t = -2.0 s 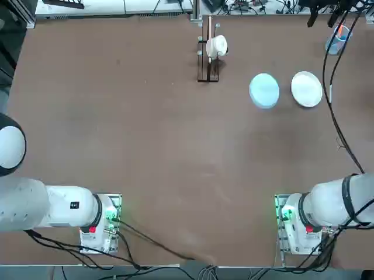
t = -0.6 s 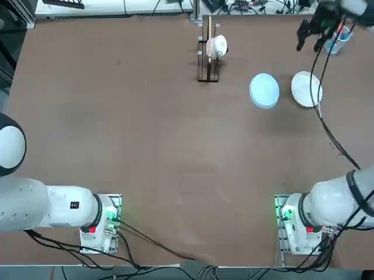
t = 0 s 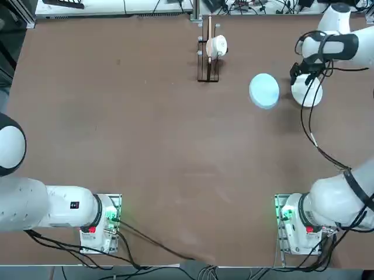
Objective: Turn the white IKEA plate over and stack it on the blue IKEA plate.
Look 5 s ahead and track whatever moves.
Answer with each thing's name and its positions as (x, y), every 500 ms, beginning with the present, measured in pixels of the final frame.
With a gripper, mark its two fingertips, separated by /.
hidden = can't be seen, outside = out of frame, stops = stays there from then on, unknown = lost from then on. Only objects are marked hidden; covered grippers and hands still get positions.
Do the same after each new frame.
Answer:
white plate: (307, 89) (308, 89) (309, 89) (304, 80) (300, 70) (296, 60) (281, 59) (266, 57) (258, 60) (257, 66) (257, 72)
right gripper: (292, 85)/(307, 85) (291, 87)/(302, 87) (291, 90)/(296, 89) (289, 79)/(294, 78) (287, 67)/(291, 66) (285, 55)/(289, 54) (279, 53)/(282, 53) (274, 51)/(276, 52) (271, 55)/(273, 57) (272, 65)/(273, 67) (271, 71)/(273, 73)

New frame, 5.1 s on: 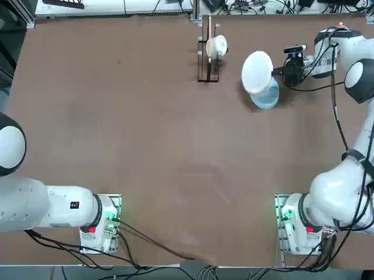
white plate: (257, 73) (256, 83) (258, 85) (260, 84) (262, 83) (263, 84) (264, 86) (264, 89) stops
right gripper: (271, 72)/(273, 74) (269, 82)/(271, 84) (271, 84)/(273, 86) (273, 83)/(275, 85) (276, 80)/(278, 85) (278, 78)/(280, 87) (285, 80)/(285, 89) (293, 83)/(292, 90) (309, 73)/(315, 79) (307, 60)/(311, 63) (282, 66)/(295, 68)

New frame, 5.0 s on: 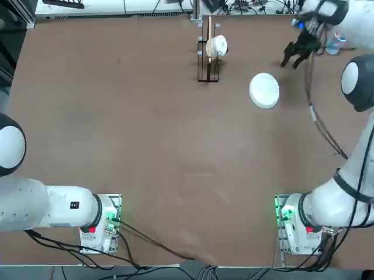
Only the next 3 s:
right gripper: (282, 66)/(295, 68) (268, 85)/(280, 88) (268, 86)/(281, 89) (278, 66)/(291, 69) (289, 48)/(304, 50) (303, 32)/(321, 33) (317, 16)/(337, 17)

